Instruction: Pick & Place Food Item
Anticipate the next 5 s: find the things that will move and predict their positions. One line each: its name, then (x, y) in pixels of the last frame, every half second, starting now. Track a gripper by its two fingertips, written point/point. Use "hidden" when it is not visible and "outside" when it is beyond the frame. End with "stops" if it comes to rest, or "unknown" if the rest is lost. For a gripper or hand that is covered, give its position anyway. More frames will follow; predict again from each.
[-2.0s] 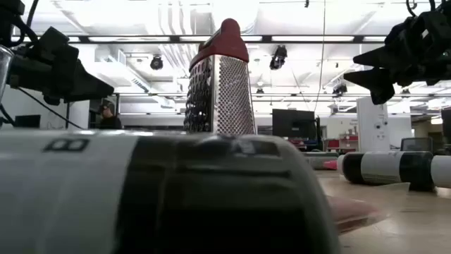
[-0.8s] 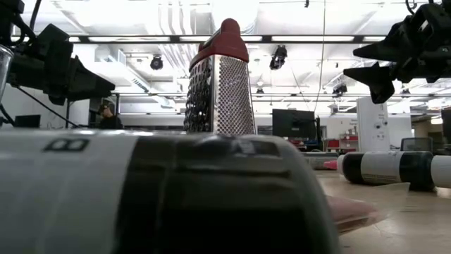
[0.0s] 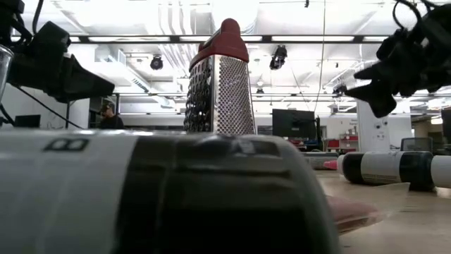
dark bottle with white label: (314, 161) (314, 161) (314, 161) (314, 161) (314, 161) (313, 161) (309, 156) (300, 134) (291, 88) hidden hidden
robot's left gripper: (113, 92)/(114, 88) (115, 92)/(112, 84) (115, 92)/(111, 82) (115, 95)/(110, 85) (115, 97)/(110, 88) (115, 96)/(110, 88) (115, 96)/(110, 88) (116, 92)/(111, 85) (119, 60)/(109, 47) (114, 41)/(92, 22) (134, 12)/outside
robot's right gripper: (354, 80)/(345, 95) (355, 105)/(344, 123) (329, 101)/(323, 111) (313, 134)/(309, 135) (315, 154)/(311, 151) (321, 170)/(316, 166) (317, 165)/(317, 164) (307, 146)/(307, 145) (295, 93)/(296, 93) (285, 38)/(285, 40) outside

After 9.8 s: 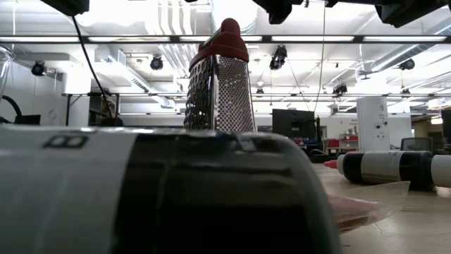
dark bottle with white label: hidden hidden (148, 2) (62, 14) hidden hidden hidden hidden hidden hidden hidden
clear plastic container: (2, 95) (2, 95) (2, 95) (2, 95) (2, 95) (2, 95) hidden (13, 99) stops
robot's left gripper: outside outside outside outside outside outside outside outside outside (28, 60)/outside (47, 113)/(0, 116)

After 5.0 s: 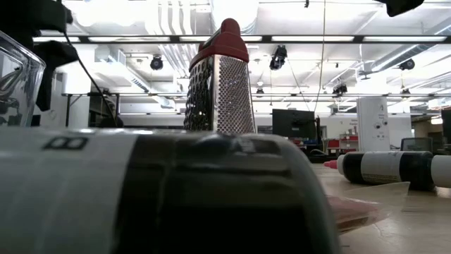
red bottle with white label: hidden hidden hidden hidden hidden hidden (86, 94) (86, 30) (33, 11) hidden hidden
robot's left gripper: (47, 113)/(0, 116) (44, 138)/outside (38, 151)/outside (21, 180)/outside (8, 179)/outside (26, 171)/(12, 174) (91, 105)/(84, 103) (105, 41)/(97, 37) (54, 4)/outside outside outside

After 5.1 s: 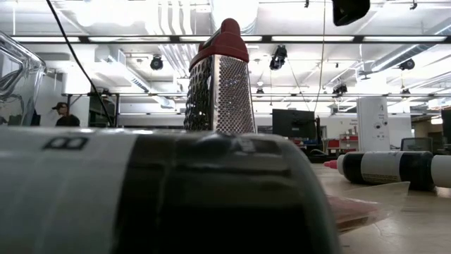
robot's right gripper: outside outside outside outside outside outside/(317, 14) (343, 65)/(332, 74) (355, 78)/(341, 91) (372, 105)/(362, 117) (392, 147)/(379, 151) (401, 165)/(389, 165)

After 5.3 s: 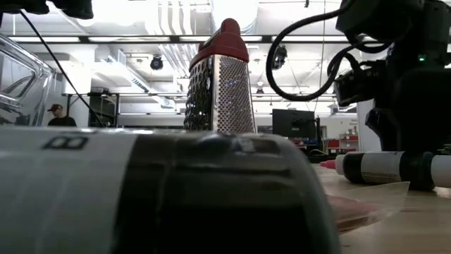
red bottle with white label: (366, 166) (356, 158) (346, 151) (314, 94) (266, 10) (213, 10) (191, 4) (188, 1) stops
robot's right gripper: (406, 180)/(393, 177) (393, 176)/(390, 175) (369, 163)/(367, 163) (315, 110)/(314, 110) (256, 7)/(256, 12) (200, 3)/(202, 7) outside outside outside outside outside

